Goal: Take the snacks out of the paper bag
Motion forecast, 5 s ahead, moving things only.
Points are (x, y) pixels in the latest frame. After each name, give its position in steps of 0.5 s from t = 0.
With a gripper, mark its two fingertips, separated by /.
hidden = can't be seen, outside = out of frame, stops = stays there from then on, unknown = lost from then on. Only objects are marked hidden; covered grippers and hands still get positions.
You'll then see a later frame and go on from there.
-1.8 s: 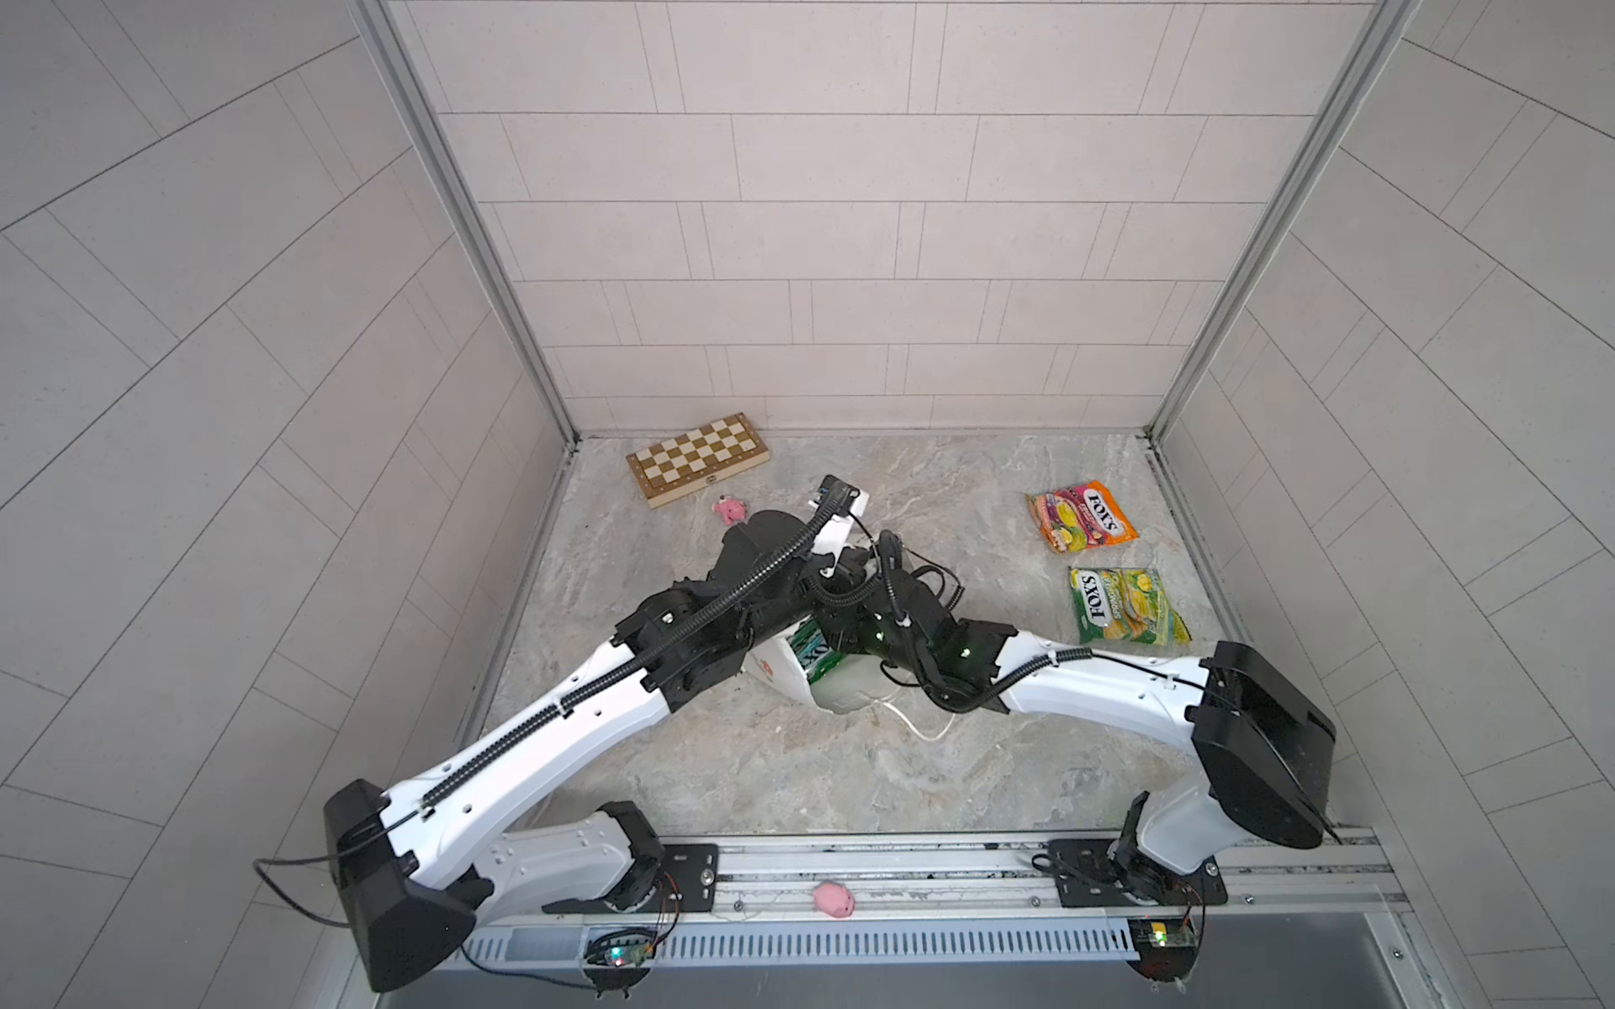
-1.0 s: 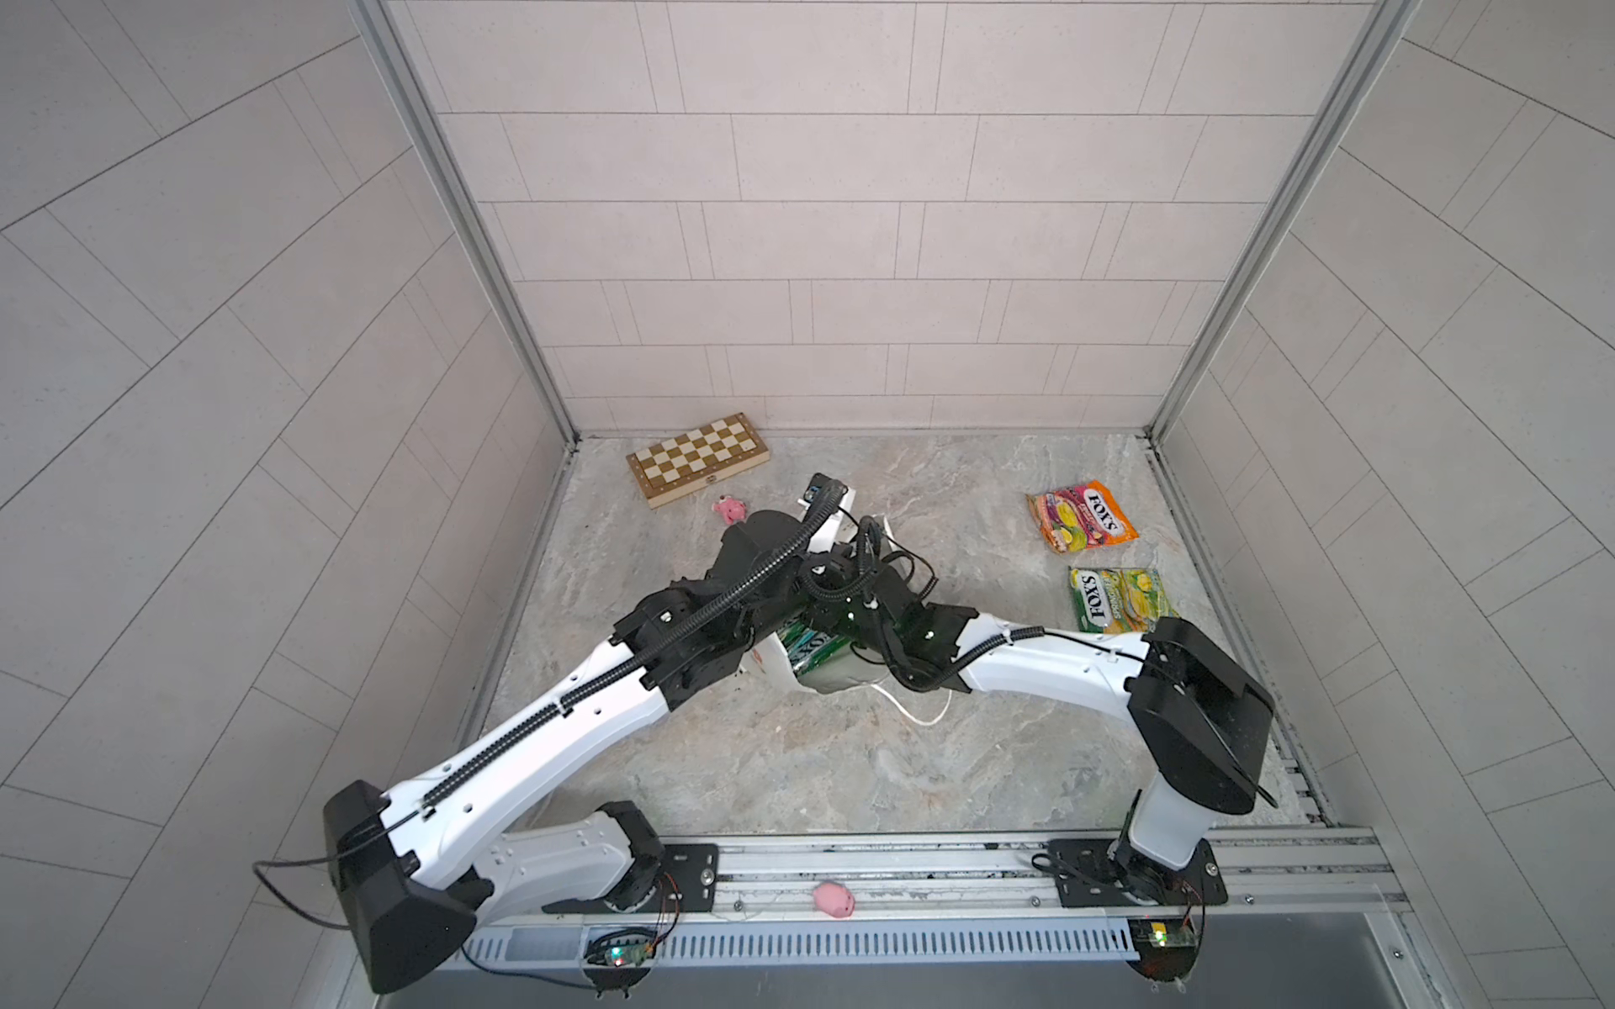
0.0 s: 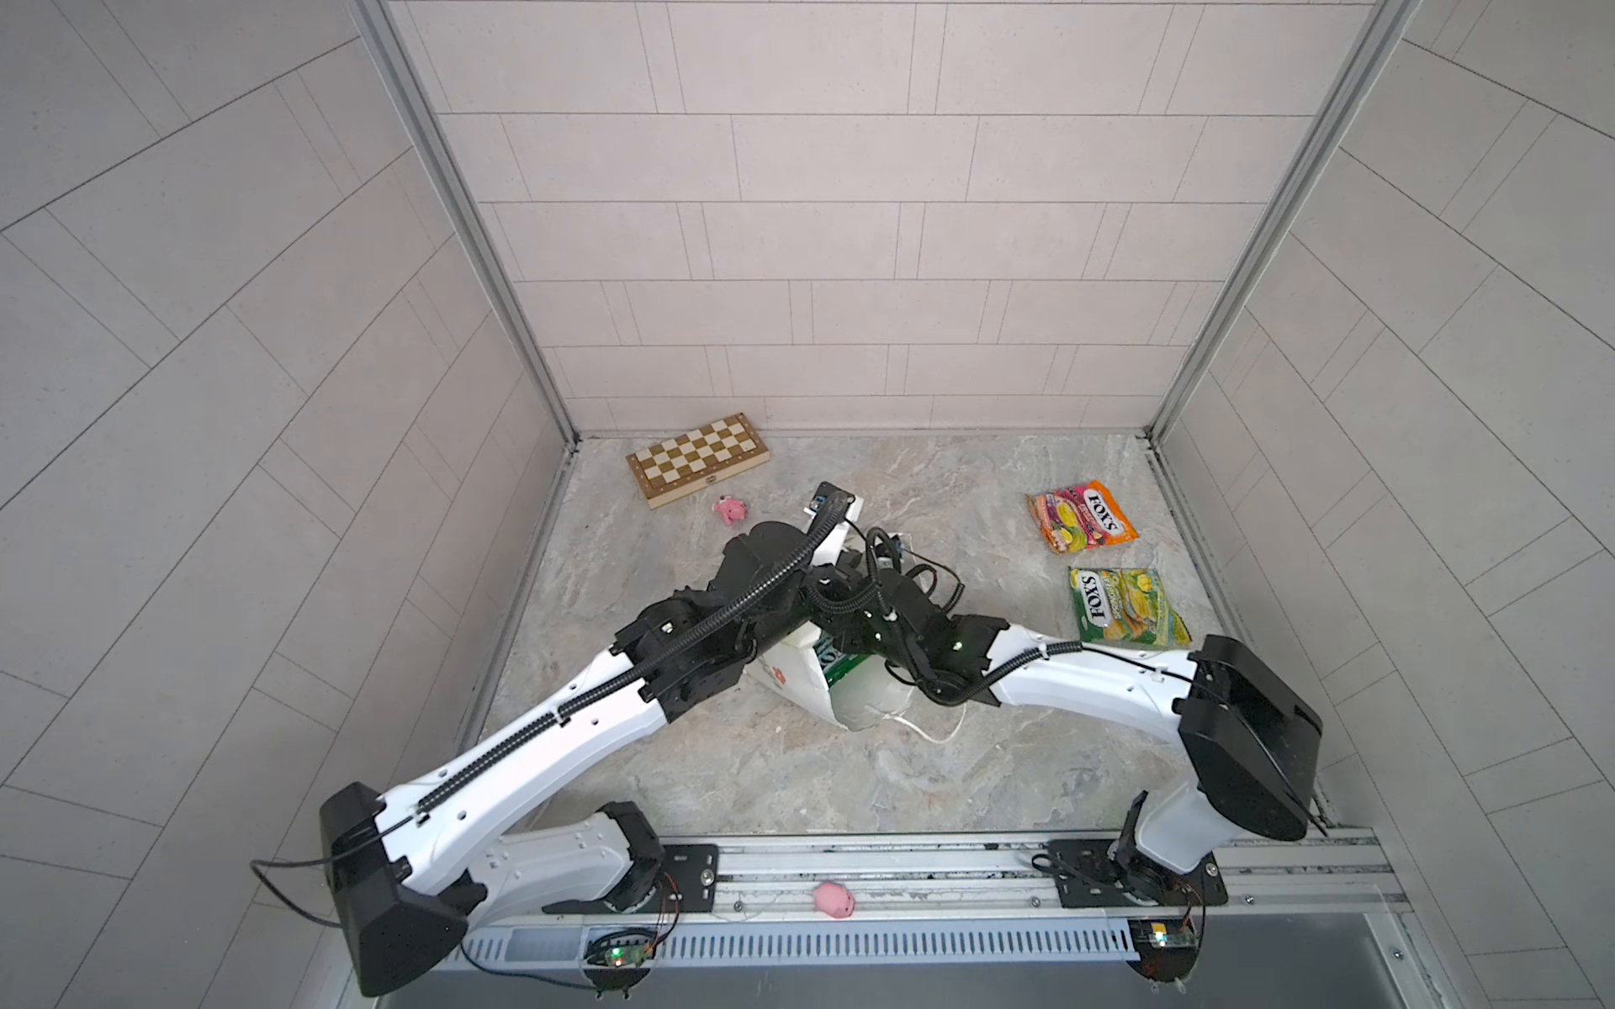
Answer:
teal candy packet: hidden (838, 633) (857, 621) (899, 594) (960, 545) (999, 511) (991, 513) (969, 520) (977, 532) stops
right gripper: (818, 610)/(818, 618) (853, 606)/(853, 613) (884, 580)/(884, 587) (917, 552)/(917, 560) (970, 502)/(970, 510) (1004, 467)/(1004, 474) (1001, 469)/(1001, 477) (994, 479)/(994, 487) (1014, 495)/(1012, 507) (974, 544)/(972, 555) (917, 599)/(916, 609)

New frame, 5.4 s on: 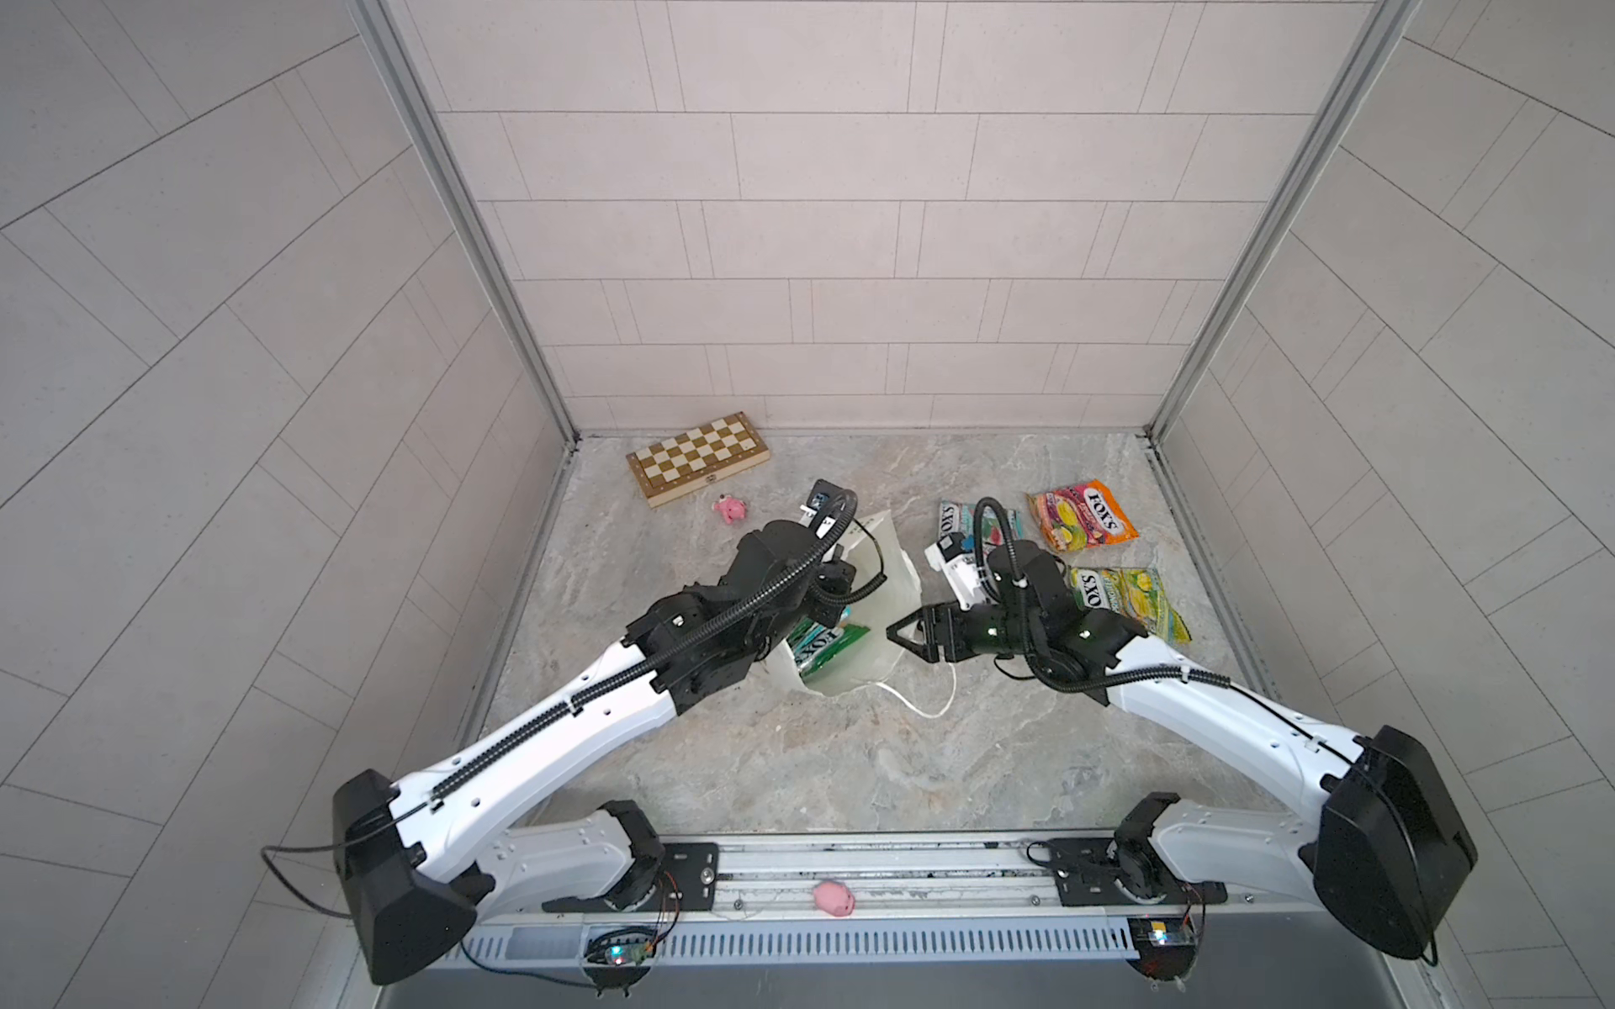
paper bag: (823, 613) (825, 621) (807, 613) (801, 609) (798, 612) (792, 617) (790, 620) (790, 619) (786, 614) stops
green and yellow candy packet: (815, 638) (828, 638) (816, 620) (800, 612) (795, 622) (791, 629) stops
left gripper: (835, 603)/(845, 598) (833, 590)/(843, 585) (827, 570)/(837, 565) (810, 574)/(821, 569) (809, 594)/(819, 589) stops
right gripper: (888, 626)/(886, 636) (873, 646)/(873, 656) (839, 622)/(841, 634) (869, 619)/(870, 630) (891, 611)/(891, 621) (836, 652)/(836, 662) (783, 655)/(785, 669) (773, 623)/(773, 640) (768, 605)/(768, 623) (765, 599)/(765, 615) (781, 601)/(781, 611)

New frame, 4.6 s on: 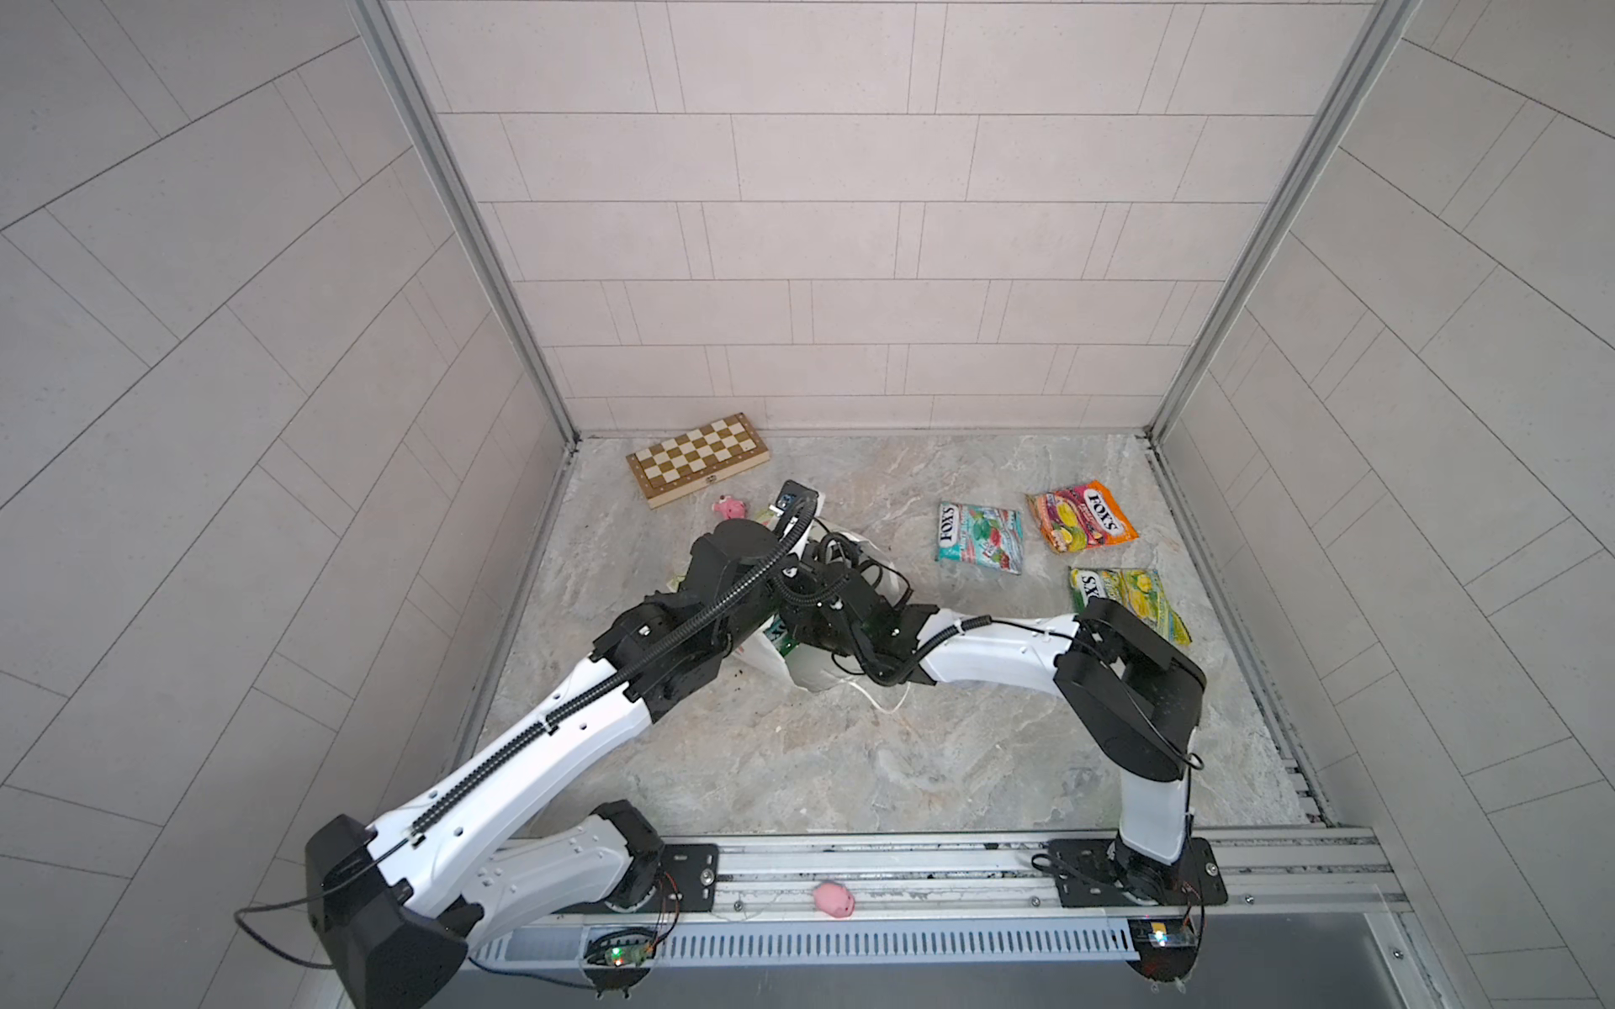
teal candy packet: hidden hidden (812, 621) (846, 607) (916, 595) (988, 596) (1046, 634) stops
right gripper: (765, 598)/(765, 613) (787, 602)/(787, 611) (824, 600)/(824, 608) (856, 580)/(856, 588) (926, 555)/(926, 562) (997, 553)/(997, 561) (999, 591)/(999, 598) (996, 576)/(994, 586) (991, 584)/(991, 595) (1021, 608)/(1021, 632) (1009, 638)/(1011, 651)

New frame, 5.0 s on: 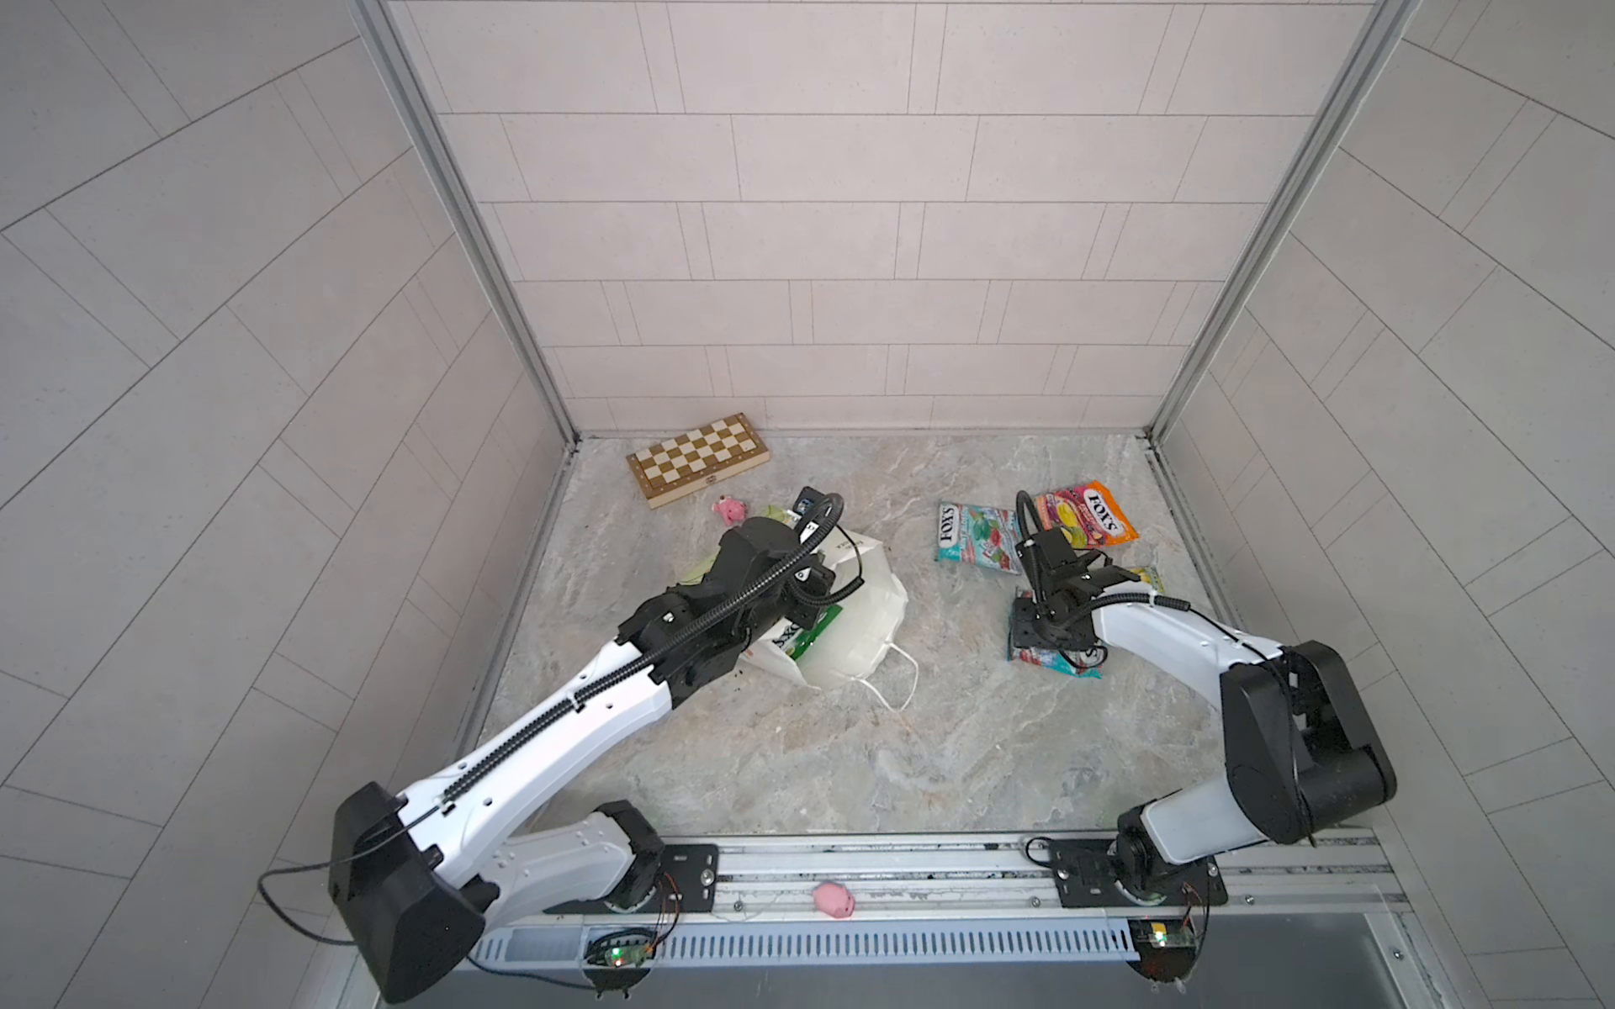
teal candy packet: (1055, 636) (994, 608) stops
green and yellow candy packet: hidden hidden hidden hidden hidden hidden hidden hidden hidden (792, 615) (830, 618)
right gripper: (1012, 641)/(1014, 653) (961, 603)/(964, 613) (941, 604)/(939, 616) (876, 645)/(876, 655) (822, 663)/(822, 675) (801, 638)/(801, 652) (780, 613)/(780, 631) (766, 596)/(766, 614) (769, 600)/(769, 608) (815, 605)/(815, 613) (850, 598)/(850, 605)

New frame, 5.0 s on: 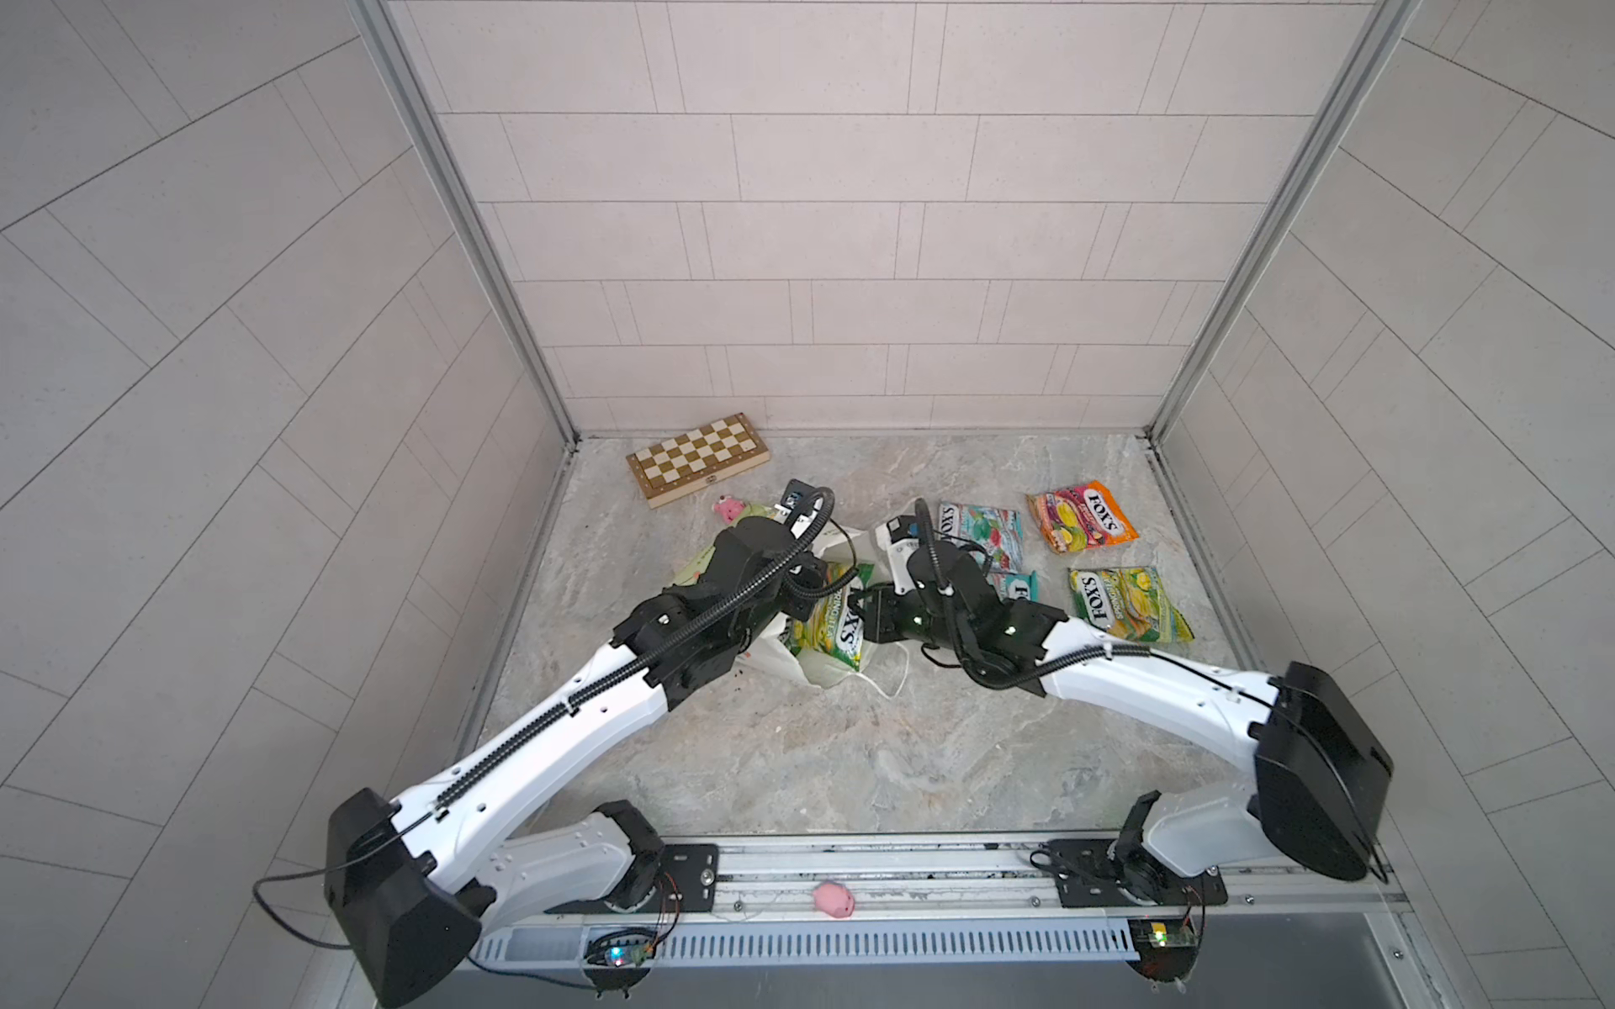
green and yellow candy packet: (830, 618) (926, 583) (966, 552) (891, 512) (888, 510) (899, 522) stops
right gripper: (850, 598)/(850, 605) (941, 573)/(941, 580) (977, 535)/(977, 542) (903, 492)/(903, 499) (911, 494)/(911, 502) (923, 495)/(923, 510) (937, 531)/(935, 543) (934, 595)/(934, 605) (854, 633)/(852, 643) (816, 651)/(815, 661) (789, 630)/(791, 647)

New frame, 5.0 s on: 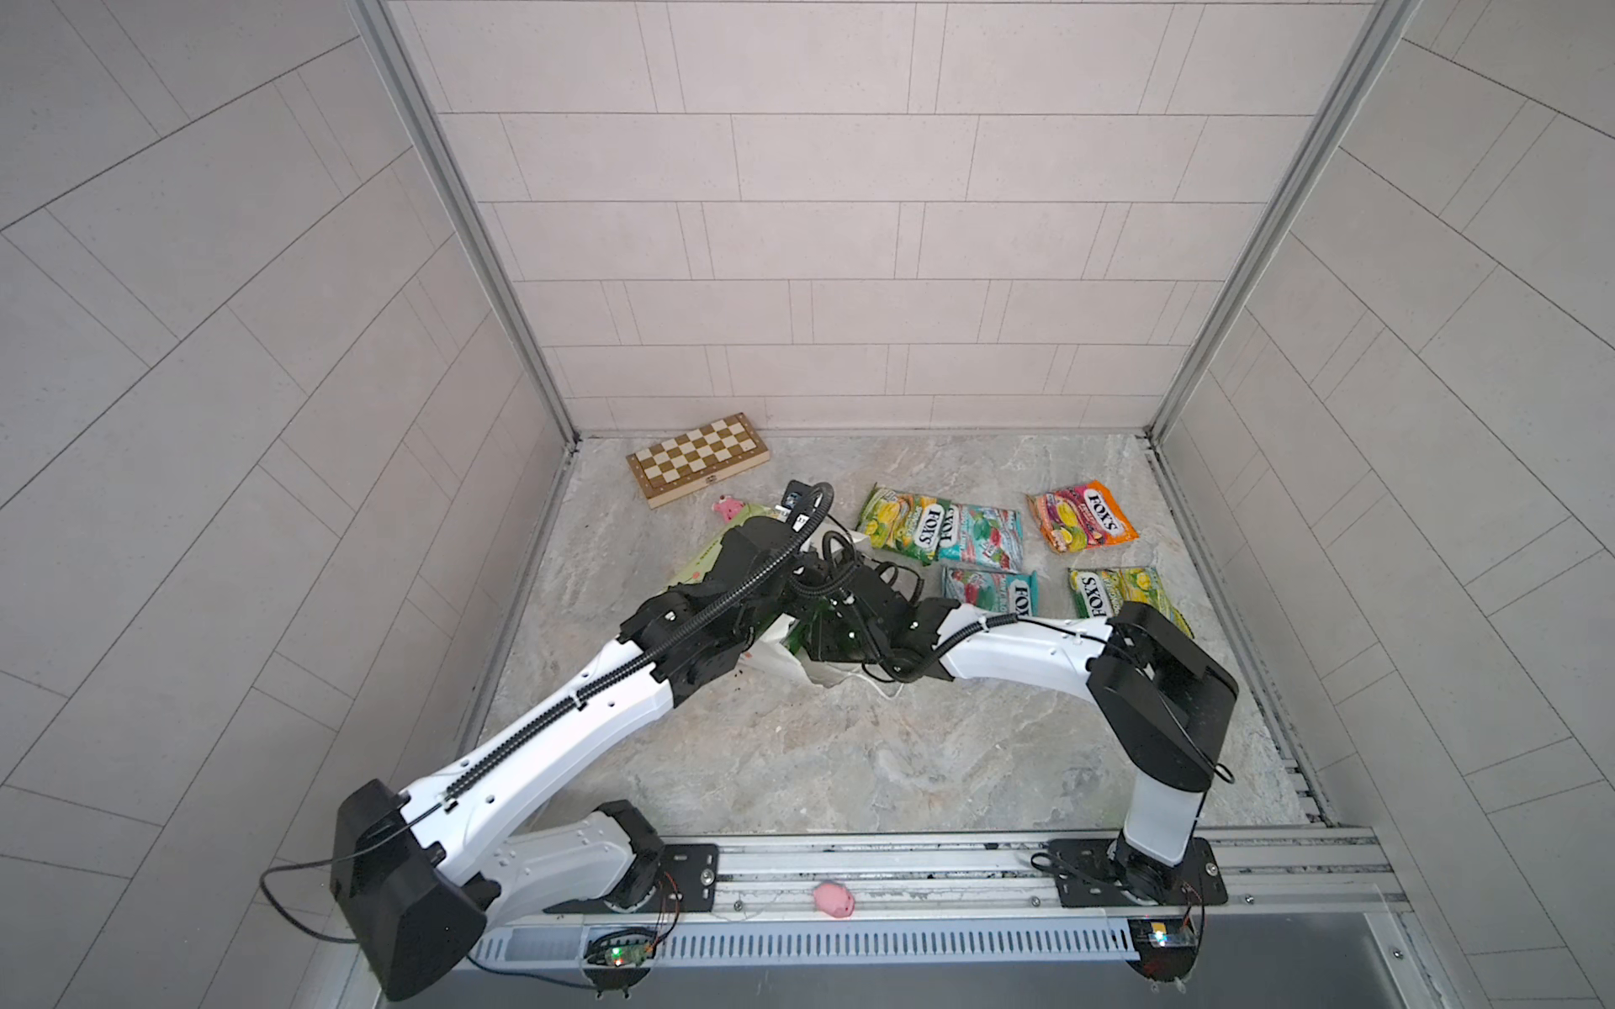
paper bag: (777, 593) (767, 588) (757, 588) (755, 590) (753, 592) stops
green and yellow candy packet: (785, 615) hidden hidden hidden (823, 621) (879, 609) (963, 592) (977, 659) (973, 699) (982, 707) (987, 711)
right gripper: (787, 628)/(790, 646) (765, 613)/(767, 631) (755, 603)/(755, 613) (790, 605)/(790, 612) (832, 607)/(832, 615) (895, 597)/(895, 604) (969, 580)/(969, 587) (980, 646)/(980, 654) (985, 680)/(987, 689) (1004, 672)/(1004, 684) (973, 662)/(971, 676)

